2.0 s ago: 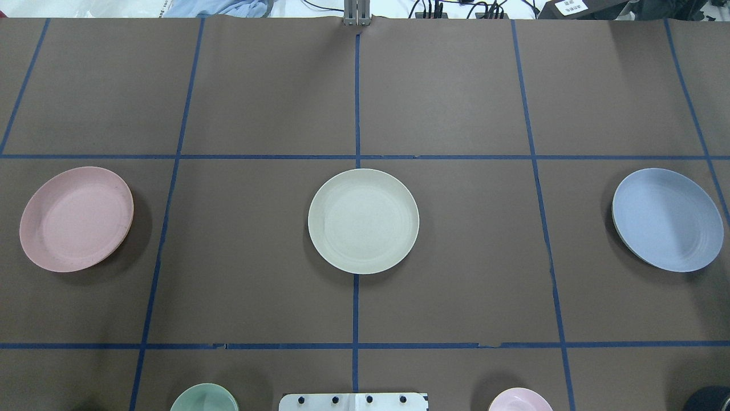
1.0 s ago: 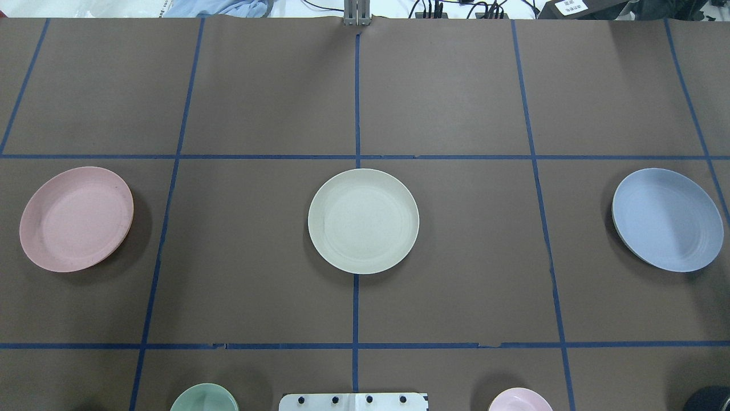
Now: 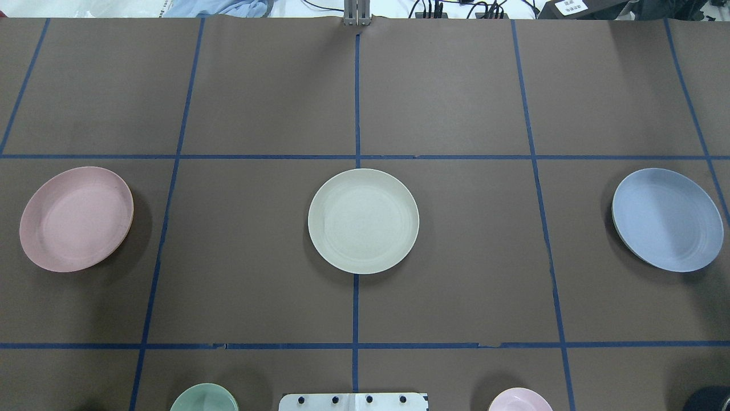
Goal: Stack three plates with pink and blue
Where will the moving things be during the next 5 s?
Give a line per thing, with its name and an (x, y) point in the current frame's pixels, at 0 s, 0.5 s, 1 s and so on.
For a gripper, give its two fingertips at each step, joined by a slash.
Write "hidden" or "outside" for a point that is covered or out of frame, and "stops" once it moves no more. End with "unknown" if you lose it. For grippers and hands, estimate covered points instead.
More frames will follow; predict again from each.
pink plate: (76, 219) (76, 219) (76, 219) (76, 219) (76, 219) (77, 220) (78, 226) (77, 223) (76, 205) (99, 169) (144, 151)
robot's left gripper: outside outside/(3, 195) outside/(29, 215) (5, 224)/(35, 223) (6, 225)/(35, 223) (13, 225)/(37, 224) (28, 225)/(30, 225) (26, 223)/(28, 223) (25, 202)/(27, 201) (49, 176)/(50, 175) (84, 164)/(85, 163)
robot's right gripper: outside outside outside outside (711, 177)/outside (699, 180)/outside (697, 181)/outside (700, 184)/outside (699, 187)/outside (692, 200)/(729, 200) (704, 210)/(715, 210)

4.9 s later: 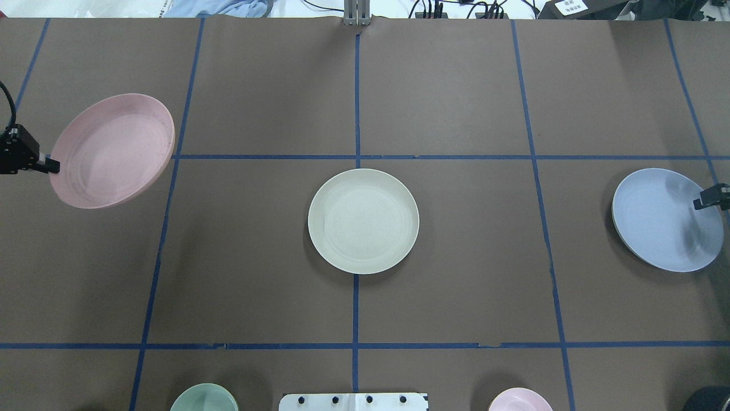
pink plate: (112, 151) (226, 153) (317, 162) (350, 188) (365, 204) (364, 212) (364, 219) (364, 219) (364, 219) (364, 219) hidden
blue plate: (667, 219) (659, 207) (652, 191) (652, 164) (638, 143) (615, 126) (592, 108) (503, 136) (431, 173) (382, 208) (368, 218)
robot's left gripper: (65, 166)/(67, 165) (172, 167)/(173, 165) (270, 187)/(271, 185) (307, 212)/(308, 211) (306, 233)/(312, 230) (282, 233)/(313, 214) (228, 194)/(271, 179) (145, 155)/(190, 154) (98, 145)/(144, 151) (93, 146)/(139, 153) (93, 148)/(138, 154)
robot's right gripper: (699, 208)/(721, 208) (701, 210)/(706, 210) (702, 187)/(704, 187) (699, 163)/(700, 163) (695, 151)/(697, 152) (685, 131)/(687, 132) (640, 120)/(641, 121) (558, 145)/(560, 146) (475, 177)/(477, 178) (433, 217)/(435, 218) (419, 230)/(421, 230)

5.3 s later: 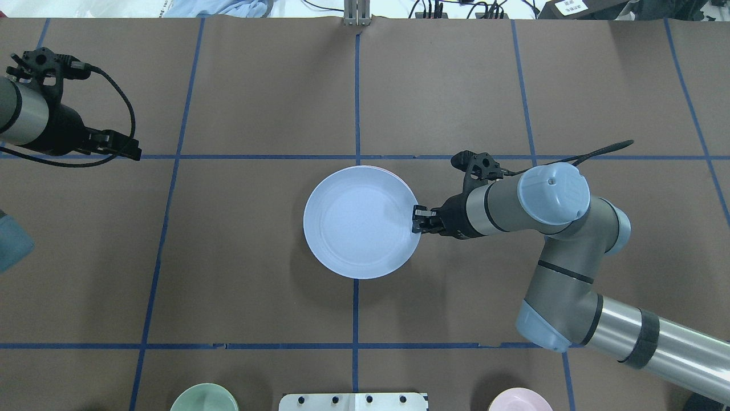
robot's left gripper: (92, 149)/(138, 155) (91, 151)/(136, 157) (73, 147)/(118, 159) outside/(24, 126) outside outside outside outside outside outside outside
robot's right gripper: (415, 228)/(417, 228) (423, 198)/(445, 206) (485, 165)/(524, 176) (604, 166)/(644, 162) (724, 172)/outside outside outside outside outside stops

